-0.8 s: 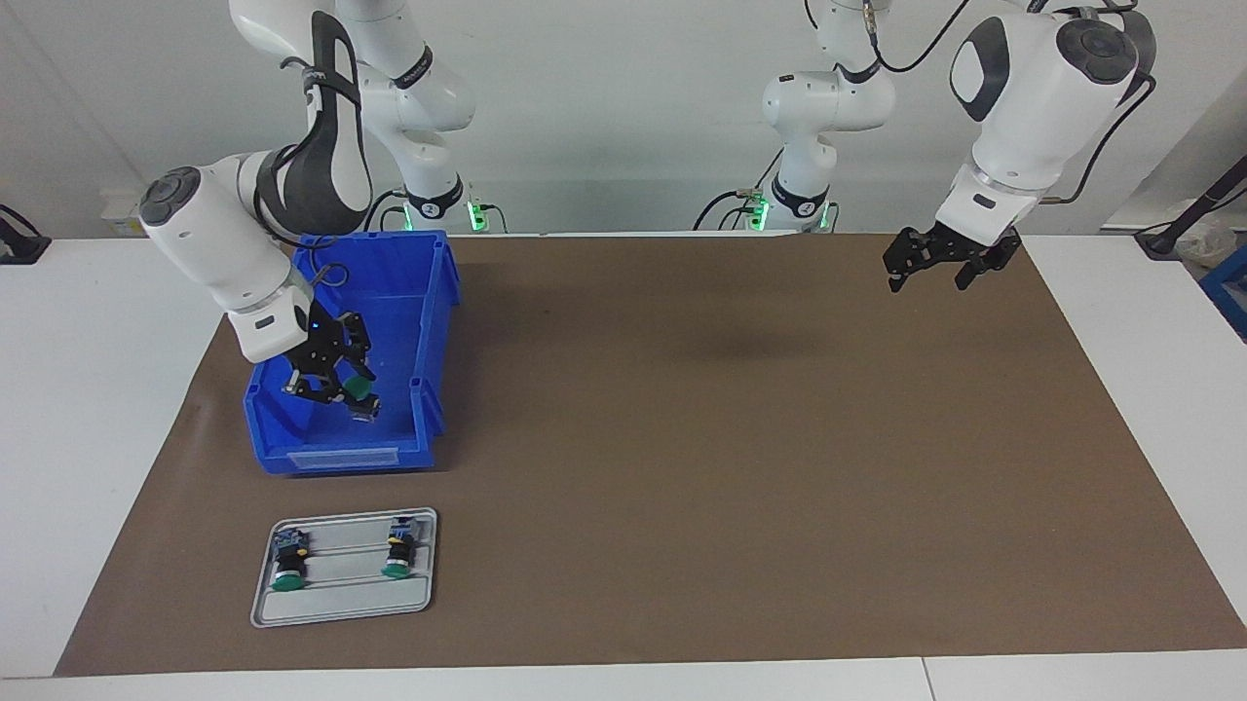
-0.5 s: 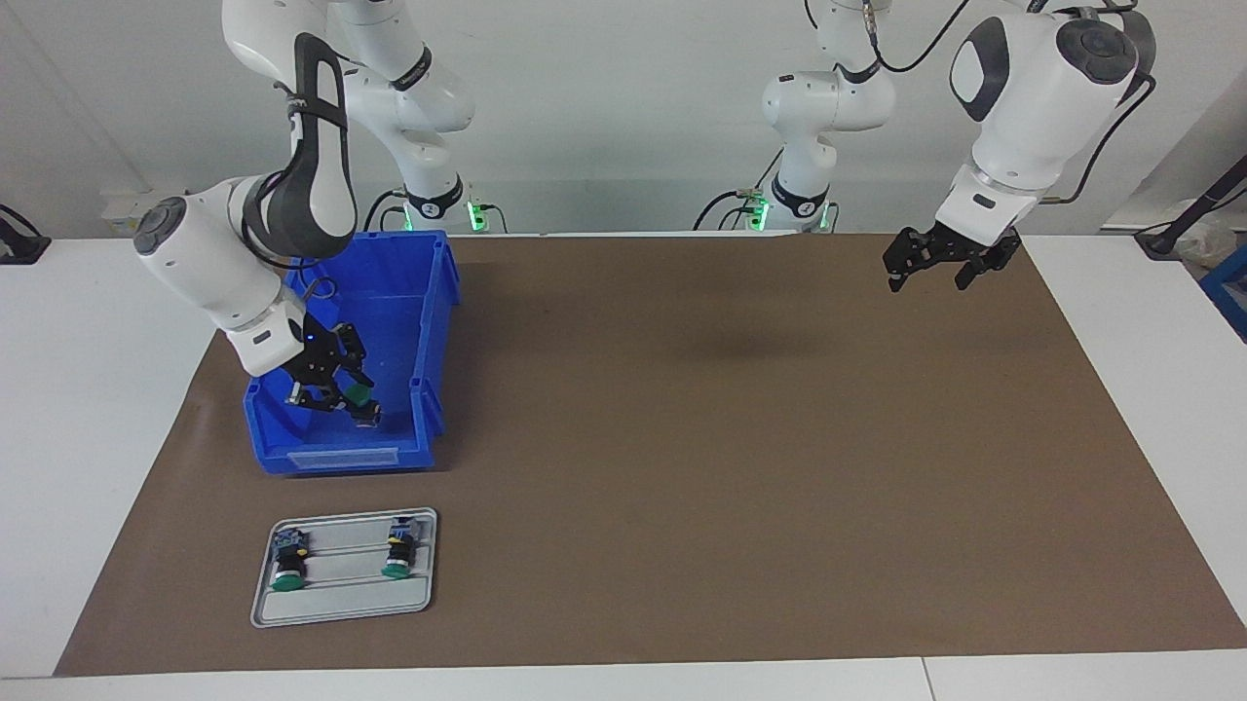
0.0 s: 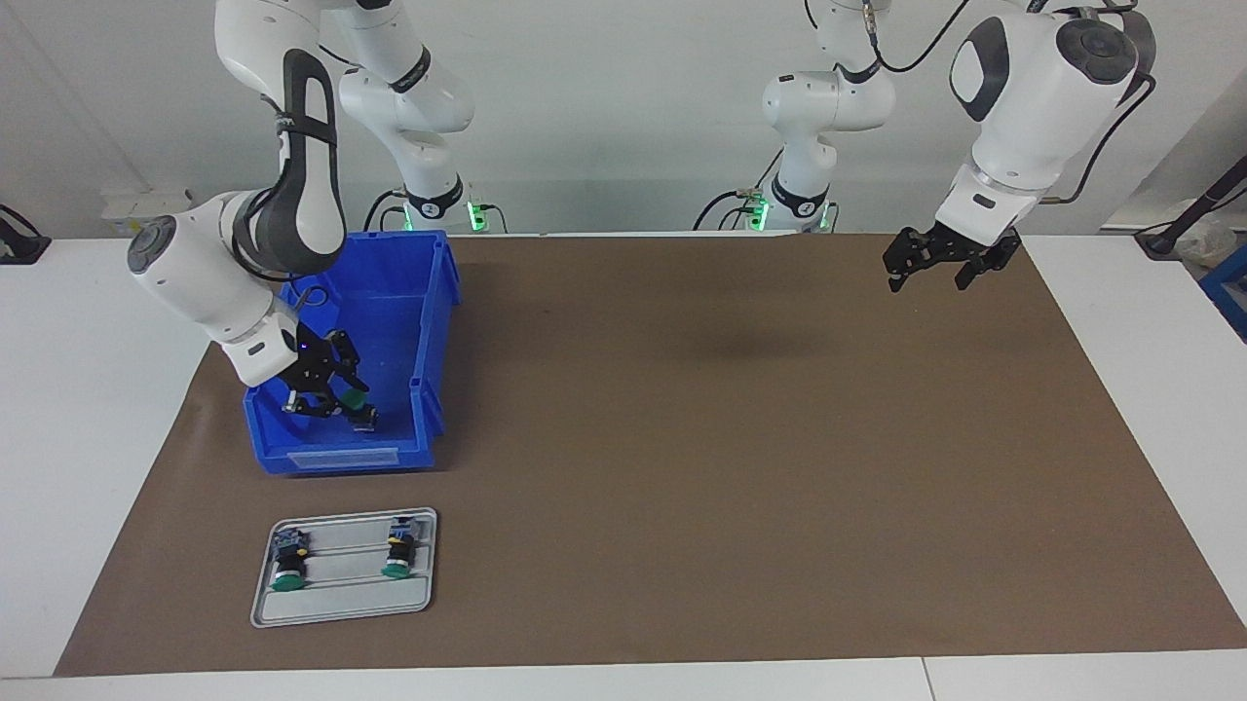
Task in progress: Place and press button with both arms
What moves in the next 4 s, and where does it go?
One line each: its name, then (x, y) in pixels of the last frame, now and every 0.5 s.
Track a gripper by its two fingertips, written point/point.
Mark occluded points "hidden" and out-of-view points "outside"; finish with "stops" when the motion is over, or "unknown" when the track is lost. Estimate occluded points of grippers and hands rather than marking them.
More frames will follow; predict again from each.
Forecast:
robot's right gripper: (352, 413)/(363, 392) (353, 418)/(368, 390) (329, 425)/(362, 377) (314, 386)/(367, 346) (319, 360)/(386, 340) (296, 327)/(369, 326) (272, 285)/(344, 294) (264, 235)/(334, 247) (267, 251)/(335, 262)

